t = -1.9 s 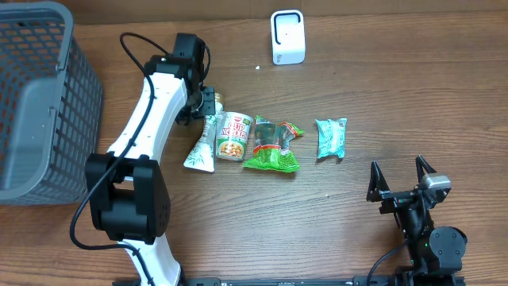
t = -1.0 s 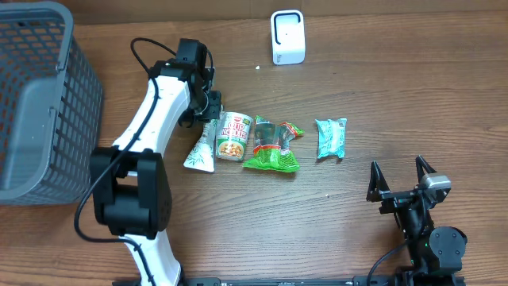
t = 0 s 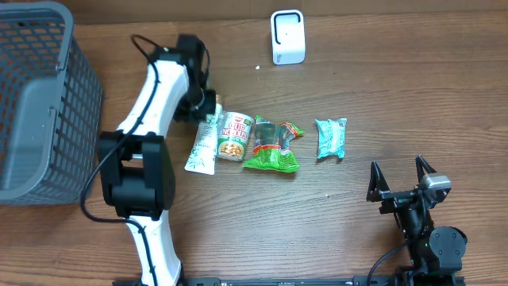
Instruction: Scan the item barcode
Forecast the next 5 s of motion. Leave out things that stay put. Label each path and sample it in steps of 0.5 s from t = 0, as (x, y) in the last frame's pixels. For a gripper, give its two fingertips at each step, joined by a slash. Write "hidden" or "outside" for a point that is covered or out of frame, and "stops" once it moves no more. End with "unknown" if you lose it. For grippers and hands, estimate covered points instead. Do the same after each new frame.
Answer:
robot's left gripper: (202, 117)/(202, 117) (177, 86)/(177, 86) (154, 111)/(155, 111) (73, 152)/(112, 129) (68, 152)/(114, 124) stops
robot's right gripper: (374, 162)/(416, 157) (374, 162)/(416, 157) (374, 162)/(416, 157) (374, 162)/(416, 157) (374, 162)/(416, 157) (374, 162)/(416, 157) (375, 162)/(417, 157) (360, 164)/(397, 151) (334, 135)/(361, 125) (294, 141)/(316, 141) (299, 141)/(325, 153)

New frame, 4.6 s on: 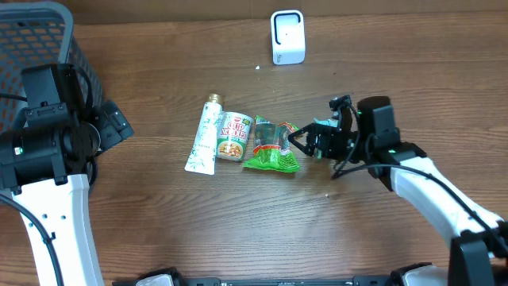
light blue packet: (329, 138) (330, 140) (331, 141) (331, 141) (331, 141) (329, 139) (332, 127) (324, 108) (314, 91) (303, 95) (308, 62)
robot's right gripper: (290, 139)/(313, 142) (304, 141)/(330, 154) (330, 106)/(358, 113) (334, 118)/(359, 110) (331, 136)/(347, 130) (333, 137)/(341, 136) (340, 126)/(340, 126) (344, 100)/(344, 100) (322, 86)/(323, 86) (316, 92)/(316, 92) (330, 53)/(330, 53)

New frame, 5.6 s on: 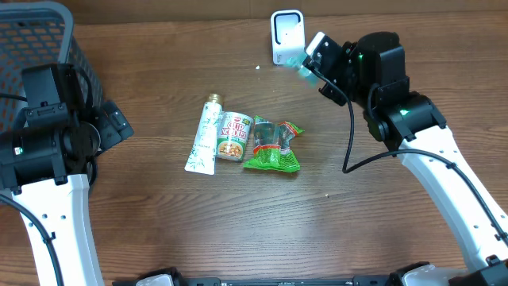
light blue packet: (304, 67) (314, 110) (328, 111) (290, 46) (310, 5) (304, 11) (299, 16) (294, 22) (294, 20) (318, 45) (348, 77)
robot's right gripper: (321, 60)/(321, 60) (331, 103)/(331, 103) (341, 102)/(341, 102) (310, 42)/(310, 42) (309, 1)/(309, 1) (295, 20)/(295, 20) (297, 27)/(297, 27) (297, 23)/(297, 23) (296, 21)/(296, 21) (314, 16)/(314, 16) (381, 86)/(381, 86)

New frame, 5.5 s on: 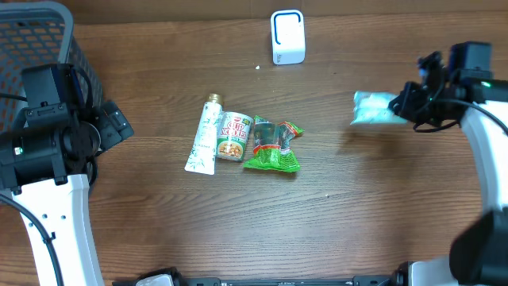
green snack bag: (273, 146) (273, 146) (273, 146) (273, 146) (273, 146) (273, 146) (273, 146) (263, 149) (287, 124) (310, 100) (340, 47)
light blue packet: (379, 109) (378, 121) (377, 133) (375, 145) stops
robot's right gripper: (390, 109)/(390, 109) (383, 135)/(384, 135) (380, 119)/(401, 126) (325, 110)/(348, 115) (284, 129)/(307, 135) (278, 134)/(301, 140) (271, 139)/(291, 145) (271, 146)/(273, 147) (300, 126)/(300, 126) (316, 96)/(316, 96) (343, 53)/(343, 53)

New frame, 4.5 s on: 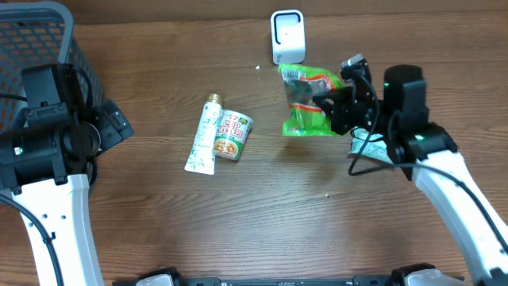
green snack bag: (310, 100) (340, 47) (335, 15) (321, 10) (318, 7) (321, 15) (321, 22) (322, 16) (343, 16) (337, 54) (353, 88)
robot's right gripper: (316, 96)/(316, 96) (343, 53)/(343, 53) outside (311, 13)/(311, 13) (313, 5)/(313, 4) (323, 12)/(323, 12) (320, 20)/(320, 20) (324, 15)/(324, 15) (347, 3)/(347, 3) (342, 52)/(342, 52) (359, 81)/(359, 81)

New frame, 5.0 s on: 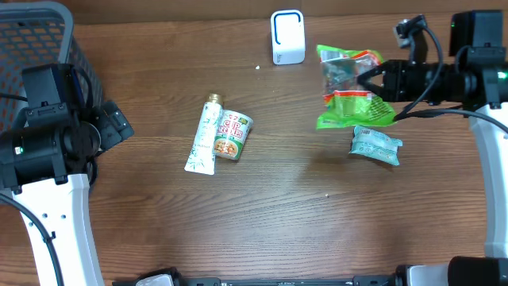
Cup Noodles cup: (232, 134) (232, 134) (232, 134) (232, 134) (232, 134) (231, 134) (237, 136) (253, 139) (269, 142) (261, 132) (267, 110)
green snack bag: (353, 88) (432, 105) (439, 146) stops
robot's right gripper: (359, 81)/(359, 81) (443, 100)/(443, 100) (435, 112)/(459, 137) (390, 68)/(418, 87) (257, 93)/(286, 99) (221, 117)/(253, 121) (234, 128)/(265, 132) (264, 135)/(296, 137) (256, 142)/(280, 140) (248, 132)/(263, 135) (259, 97)/(270, 101)

